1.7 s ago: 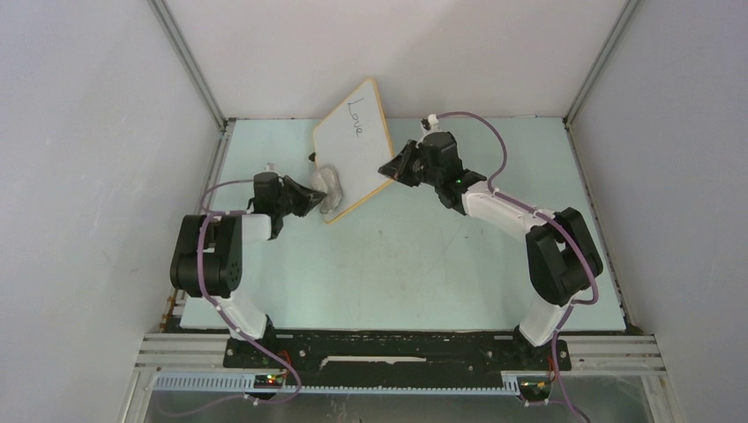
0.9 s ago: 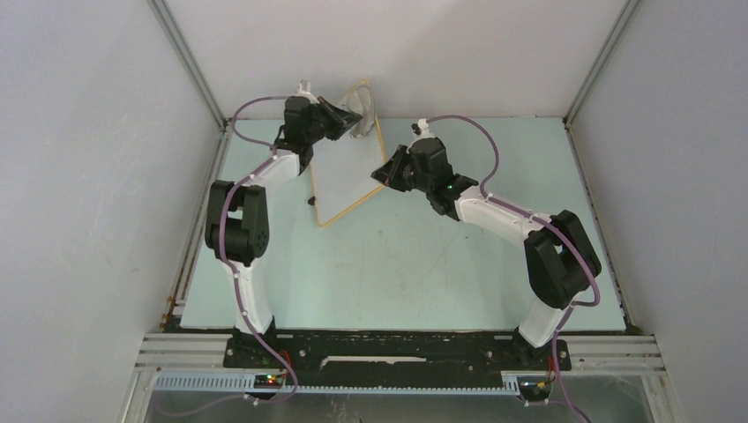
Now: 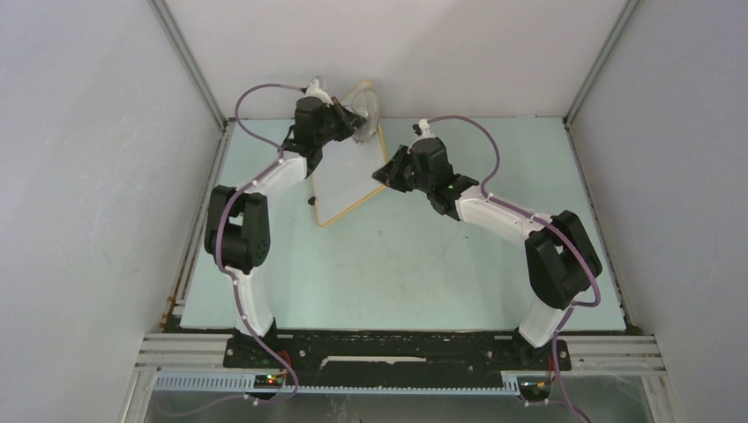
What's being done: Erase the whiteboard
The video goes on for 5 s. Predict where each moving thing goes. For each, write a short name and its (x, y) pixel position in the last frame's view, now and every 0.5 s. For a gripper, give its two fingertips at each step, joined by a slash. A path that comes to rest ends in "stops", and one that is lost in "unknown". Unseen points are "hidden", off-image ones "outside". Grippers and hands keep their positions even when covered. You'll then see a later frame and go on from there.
grey cleaning sponge: (365, 115) (341, 122) (346, 131) (356, 127) (332, 131) (354, 105) (360, 94) (338, 106) (355, 91) (348, 91) (329, 105)
robot's left gripper: (362, 119)/(362, 119) (333, 132)/(333, 132) (344, 137)/(344, 137) (352, 133)/(352, 133) (331, 134)/(331, 134) (366, 99)/(366, 99) (346, 105)/(346, 105) (326, 118)/(326, 118) (359, 95)/(359, 95) (342, 99)/(342, 99) (329, 112)/(329, 112)

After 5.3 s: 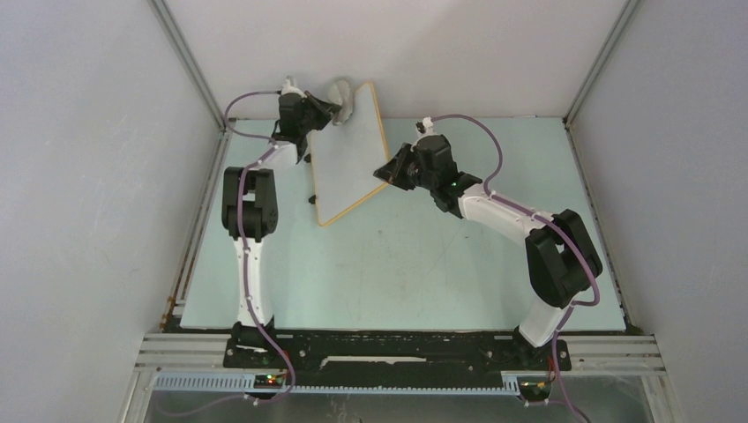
grey cleaning sponge: (339, 102) (350, 112) (343, 120) (345, 124) (369, 131) (374, 143) (364, 151) (351, 155) (340, 160) (332, 167) (322, 181)
robot's left gripper: (340, 107)/(340, 107) (353, 116)/(353, 116) (338, 127)/(338, 127) (341, 129)/(341, 129) (359, 136)/(359, 136) (380, 147)/(380, 147) (361, 156)/(361, 156) (380, 153)/(380, 153) (337, 166)/(337, 166) (332, 167)/(332, 167) (321, 173)/(321, 173)

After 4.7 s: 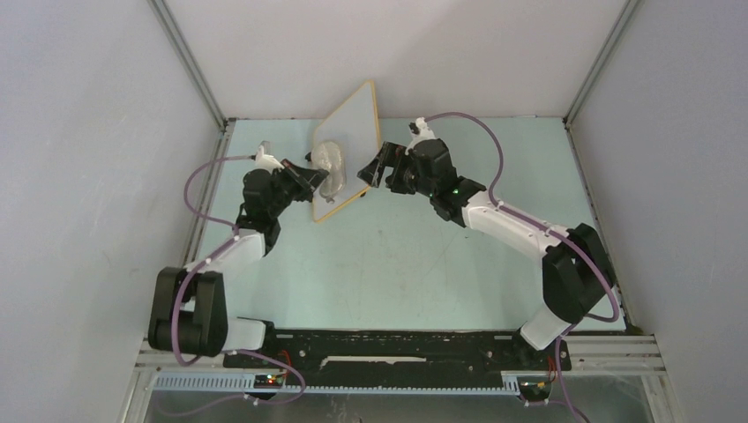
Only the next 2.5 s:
grey cleaning sponge: (327, 169) (320, 193) (356, 247) (364, 271) stops
robot's left gripper: (325, 172)/(325, 172) (313, 199)/(313, 199) (356, 260)/(356, 260) (347, 266)/(367, 264) (309, 216)/(338, 214) (242, 198)/(272, 198)
robot's right gripper: (361, 173)/(386, 178) (379, 176)/(407, 178) (423, 189)/(454, 187) (449, 196)/(481, 191) (490, 203)/(523, 194) (538, 212)/(572, 202)

